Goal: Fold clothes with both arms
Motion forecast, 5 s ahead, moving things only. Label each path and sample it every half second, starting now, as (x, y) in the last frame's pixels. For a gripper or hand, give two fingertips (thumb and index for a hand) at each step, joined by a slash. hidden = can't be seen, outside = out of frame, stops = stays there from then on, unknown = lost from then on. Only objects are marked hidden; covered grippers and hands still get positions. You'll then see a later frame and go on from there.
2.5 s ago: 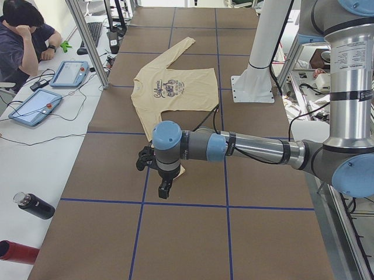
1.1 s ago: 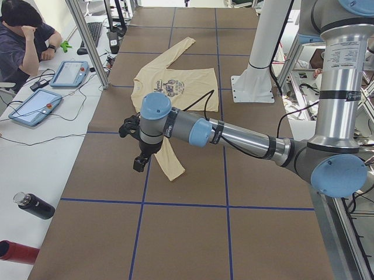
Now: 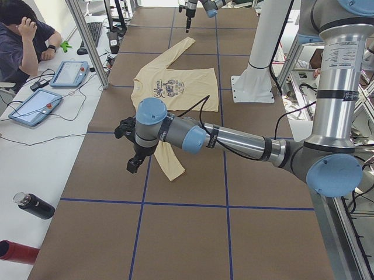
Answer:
small green tool: (65, 46) (65, 46) (65, 46) (66, 46) (70, 45) (73, 43) stops
hand on the left: (22, 22)/(25, 17) (33, 37)/(36, 35) (44, 53)/(46, 53) (53, 64)/(56, 65) (59, 58)/(61, 58) (64, 53)/(66, 52) (65, 51)/(67, 50) stops
hand on the right: (43, 55)/(42, 59) (43, 55)/(42, 59) (43, 54)/(43, 58) (45, 53)/(45, 57) (53, 50)/(56, 53) (62, 47)/(66, 49) stops
robot's left gripper: (135, 171)/(149, 155) (136, 172)/(150, 156) (136, 173)/(150, 157) (137, 174)/(151, 158) (137, 175)/(151, 158) (137, 176)/(151, 160) (137, 181)/(150, 164) (137, 182)/(150, 165) (137, 182)/(150, 165) (137, 181)/(150, 165) (135, 177)/(149, 161)
robot's right gripper: (187, 33)/(187, 29) (189, 38)/(189, 36) (189, 39)/(189, 37) (188, 38)/(188, 38) (182, 32)/(182, 32) (170, 35)/(170, 35) (162, 48)/(162, 48) (154, 65)/(154, 65) (151, 78)/(151, 78) (147, 83)/(150, 80) (144, 81)/(151, 74)

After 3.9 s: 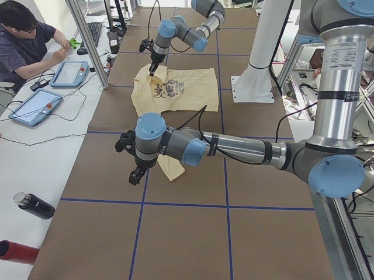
robot's left gripper: (137, 182)/(150, 165) (137, 181)/(150, 165) (136, 179)/(149, 163) (139, 171)/(154, 157) (154, 174)/(168, 161) (169, 173)/(181, 161) (174, 174)/(185, 164) (176, 176)/(186, 167) (179, 174)/(184, 169) (181, 168)/(181, 168) (169, 149)/(169, 149)
robot's right gripper: (151, 75)/(151, 75) (148, 83)/(150, 81) (144, 82)/(151, 75) (149, 72)/(154, 64) (161, 51)/(163, 44) (172, 35)/(171, 29) (175, 31)/(174, 25) stops

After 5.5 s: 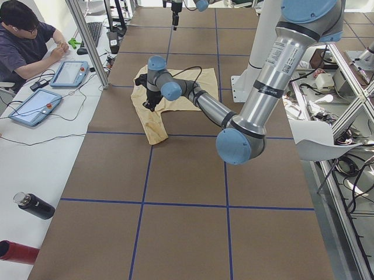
robot's left gripper: (153, 111)/(153, 111) (154, 76)/(154, 76) (162, 60)/(162, 60) (165, 56)/(165, 56) (164, 56)/(166, 49) (169, 68)/(173, 59) (181, 88)/(186, 77) (200, 103)/(204, 92) (213, 108)/(214, 98) (215, 110)/(215, 103) (216, 112)/(216, 106)
robot's right gripper: (175, 30)/(174, 25) (175, 30)/(174, 25) (175, 30)/(174, 25) (175, 30)/(174, 25) (175, 30)/(174, 25) (178, 34)/(178, 29) (194, 50)/(195, 45) (210, 58)/(210, 52) stops

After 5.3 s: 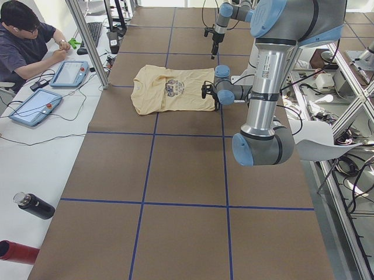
pale yellow long-sleeve shirt: (173, 90) (173, 90) (173, 90) (173, 90) (173, 90) (173, 90) (175, 88) (179, 86) (189, 86) (182, 87) (176, 88)
robot's left gripper: (216, 111)/(216, 107) (216, 109)/(216, 108) (217, 108)/(217, 108) (217, 108)/(217, 107) (217, 108)/(217, 107) (217, 108)/(217, 107) (217, 107)/(217, 106) (224, 94)/(224, 93) (234, 84)/(234, 83) (202, 86)/(202, 86) (173, 81)/(173, 81)
robot's right gripper: (212, 59)/(212, 53) (212, 61)/(212, 55) (211, 67)/(211, 61) (211, 69)/(211, 65) (211, 70)/(211, 66) (211, 72)/(211, 68) (210, 68)/(210, 68) (219, 58)/(219, 58) (225, 51)/(225, 51) (204, 53)/(204, 53) (178, 45)/(178, 45)

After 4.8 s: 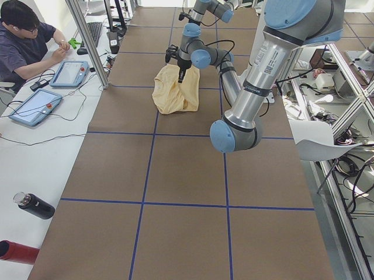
pale yellow long-sleeve shirt: (176, 88) (175, 89) (174, 90) (172, 90) (172, 90) (172, 90) (172, 90) (169, 94) (165, 99) (161, 103) (158, 106)
robot's left gripper: (179, 82)/(180, 82) (162, 88)/(162, 88) (152, 101)/(152, 101) (150, 105)/(152, 102) (160, 108)/(166, 98) (179, 110)/(184, 99) (185, 110)/(189, 102) (189, 109)/(189, 107) (180, 116)/(180, 116) (147, 122)/(147, 122) (120, 119)/(121, 119)
robot's right gripper: (184, 47)/(184, 47) (168, 50)/(168, 49) (161, 58)/(161, 58) (158, 60)/(160, 57) (159, 56)/(162, 50) stops

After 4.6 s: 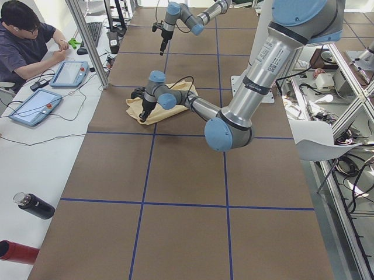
pale yellow long-sleeve shirt: (161, 104) (157, 106) (154, 109) (151, 111) (151, 111) (151, 111) (151, 111) (151, 111) (154, 109) (167, 100) (175, 94)
robot's left gripper: (142, 122)/(143, 122) (118, 119)/(119, 118) (119, 119)/(127, 114) (125, 119)/(135, 111) (125, 121)/(136, 113) stops
robot's right gripper: (161, 55)/(164, 49) (161, 55)/(164, 50) (159, 64)/(163, 58) (158, 81)/(162, 75) (160, 88)/(163, 83) (161, 91)/(163, 87) (162, 94)/(164, 90) (163, 93)/(164, 92) (169, 88)/(169, 88) (184, 78)/(184, 77) (186, 79)/(187, 76)

